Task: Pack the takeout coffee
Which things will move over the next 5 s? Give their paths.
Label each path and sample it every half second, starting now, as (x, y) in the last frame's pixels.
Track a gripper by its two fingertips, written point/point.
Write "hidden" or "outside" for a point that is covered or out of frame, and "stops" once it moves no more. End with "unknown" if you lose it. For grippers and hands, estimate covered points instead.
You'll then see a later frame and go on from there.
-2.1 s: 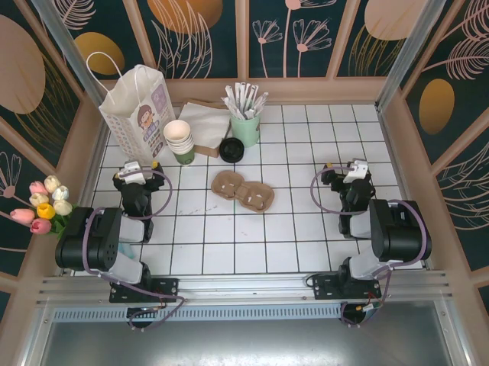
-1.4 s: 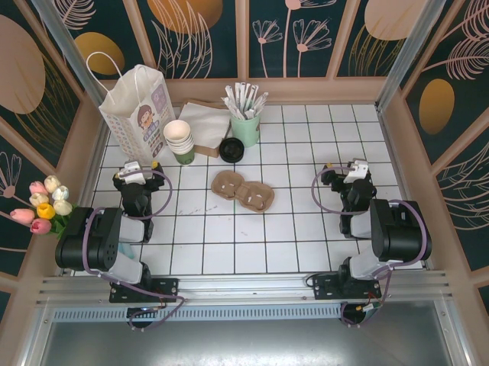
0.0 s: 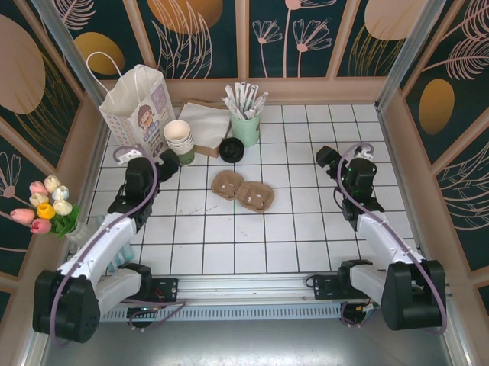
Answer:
green paper cup: (179, 137) (179, 137) (179, 137) (179, 137) (179, 137) (182, 138) (179, 130) (175, 119) (170, 135) (167, 172) (176, 186)
brown cardboard cup carrier: (243, 191) (243, 191) (243, 191) (243, 191) (243, 191) (243, 191) (243, 191) (243, 191) (243, 191) (250, 191) (267, 190)
robot's left gripper: (147, 168)/(169, 153) (170, 177)/(191, 164) (157, 144)/(176, 131) (160, 139)/(173, 132) (162, 139)/(171, 134) (166, 137)/(166, 137) (164, 134)/(164, 134) (161, 122)/(161, 122) (150, 123)/(151, 123) (146, 173)/(146, 173) (162, 180)/(162, 179)
robot's right gripper: (324, 149)/(342, 163) (279, 177)/(296, 191) (259, 164)/(281, 173) (262, 164)/(286, 172) (264, 165)/(288, 172) (264, 163)/(288, 171) (265, 162)/(289, 169) (262, 162)/(286, 168) (228, 166)/(251, 171) (195, 198)/(217, 196) (225, 189)/(249, 191)

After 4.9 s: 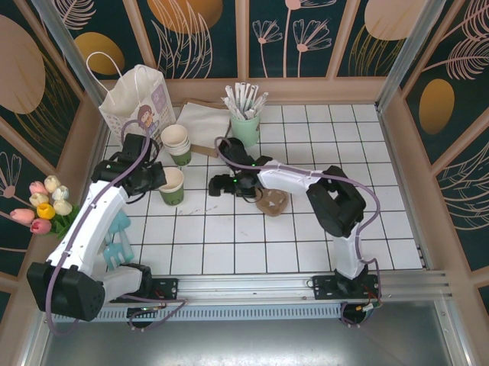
green paper cup: (170, 185) (200, 187) (216, 192) (224, 197) (231, 203) stops
brown cardboard cup carrier: (263, 191) (281, 185) (289, 183) stops
robot's left gripper: (155, 180)/(156, 180) (185, 179)/(185, 179) (213, 188)/(213, 188) (220, 194)/(220, 194) (220, 191)/(228, 193) (211, 180)/(235, 184) (176, 175)/(200, 162) (177, 177)/(199, 162) (180, 178)/(202, 164) (180, 178)/(201, 163) (193, 171)/(214, 159)
robot's right gripper: (214, 192)/(238, 193) (247, 167)/(271, 173) (242, 148)/(262, 155) (241, 149)/(263, 155) (241, 150)/(257, 153) (239, 146)/(250, 148) (240, 148)/(249, 149) (241, 147)/(243, 147) (240, 147)/(244, 147) (241, 146)/(244, 145) (245, 144)/(246, 144)

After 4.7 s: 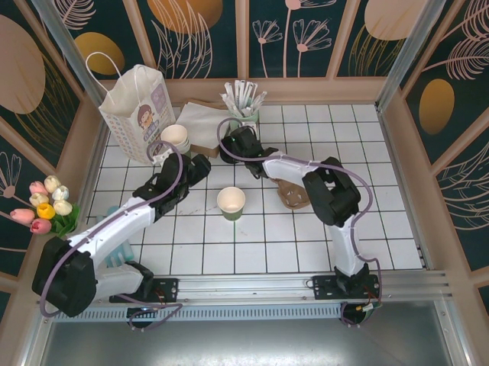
black plastic lid: (231, 144) (228, 141) (226, 139) (226, 139) (225, 139) (224, 135) (227, 126) (228, 122) (229, 121) (230, 116) (230, 125)
robot's left gripper: (182, 177)/(203, 162) (203, 163)/(221, 154) (214, 147)/(225, 142) (215, 146)/(221, 143) (216, 146)/(216, 146) (213, 139)/(214, 139) (218, 124)/(218, 124) (216, 116)/(216, 116) (215, 115)/(222, 119) (168, 120)/(198, 122) (136, 111)/(161, 97)
robot's right gripper: (242, 145)/(245, 145) (243, 137)/(244, 137) (239, 139)/(240, 139) (239, 139)/(240, 139) (238, 139)/(239, 139) (233, 129)/(256, 123) (232, 139)/(244, 129) (226, 126)/(235, 121) (231, 124)/(235, 121) (239, 117)/(243, 112) (232, 130)/(230, 126)

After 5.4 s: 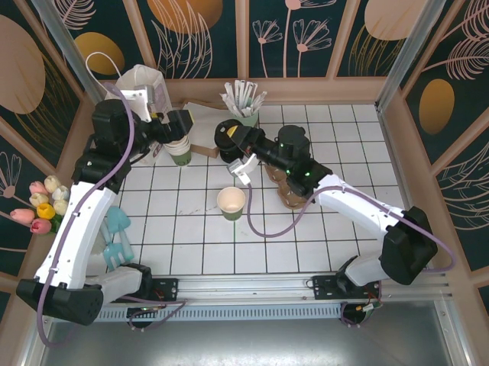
black plastic lid: (229, 135) (227, 143) (226, 149) (225, 151) (225, 152) (226, 153) (226, 154) (225, 149) (212, 138) (203, 159) (211, 169)
robot's left gripper: (163, 115)/(188, 113) (193, 133)/(212, 138) (206, 138)/(216, 142) (211, 143)/(219, 146) (213, 144)/(219, 146) (215, 148)/(219, 150) (216, 150)/(218, 151) (214, 146)/(214, 146) (200, 136)/(200, 136) (191, 159)/(192, 159) (198, 171)/(199, 171)
robot's right gripper: (231, 134)/(229, 132) (229, 144)/(226, 141) (228, 150)/(226, 147) (228, 150)/(226, 148) (227, 151)/(225, 149) (227, 151)/(225, 149) (227, 151)/(225, 149) (233, 157)/(223, 147) (239, 156)/(247, 125) (248, 118)/(276, 112) (257, 142)/(280, 148)

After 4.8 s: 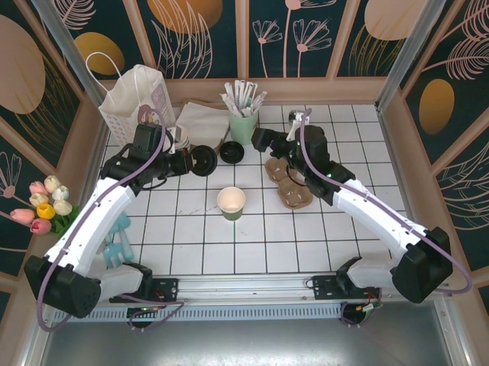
black plastic lid: (202, 161) (223, 180) (226, 190) (229, 193) (229, 195) (231, 197) stops
robot's left gripper: (191, 162)/(191, 162) (211, 181)/(211, 181) (214, 189)/(215, 189) (217, 193)/(217, 193) (218, 194)/(218, 194) (219, 196)/(220, 196) stops
robot's right gripper: (257, 130)/(281, 134) (254, 154)/(276, 161) (245, 173)/(263, 180) (239, 187)/(256, 193) (234, 191)/(251, 198) (230, 193)/(247, 200) (228, 196)/(244, 202) (244, 192)/(258, 199) (247, 197)/(256, 202) (244, 202)/(250, 205) (244, 201)/(248, 203)

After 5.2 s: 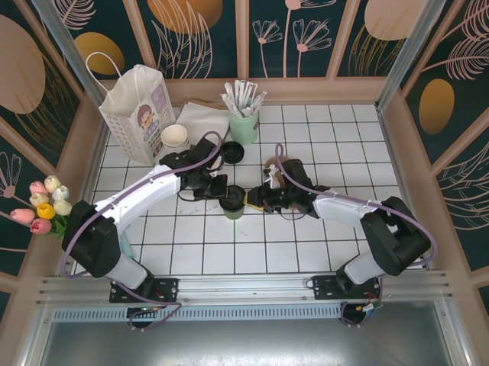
robot's right gripper: (245, 202)/(249, 204) (246, 200)/(253, 204) (238, 187)/(255, 189) (236, 195)/(254, 189) (236, 203)/(254, 195) (238, 202)/(255, 197) (252, 180)/(265, 186) (246, 182)/(257, 188) (242, 186)/(253, 192) (242, 185)/(256, 191) (236, 192)/(253, 196)

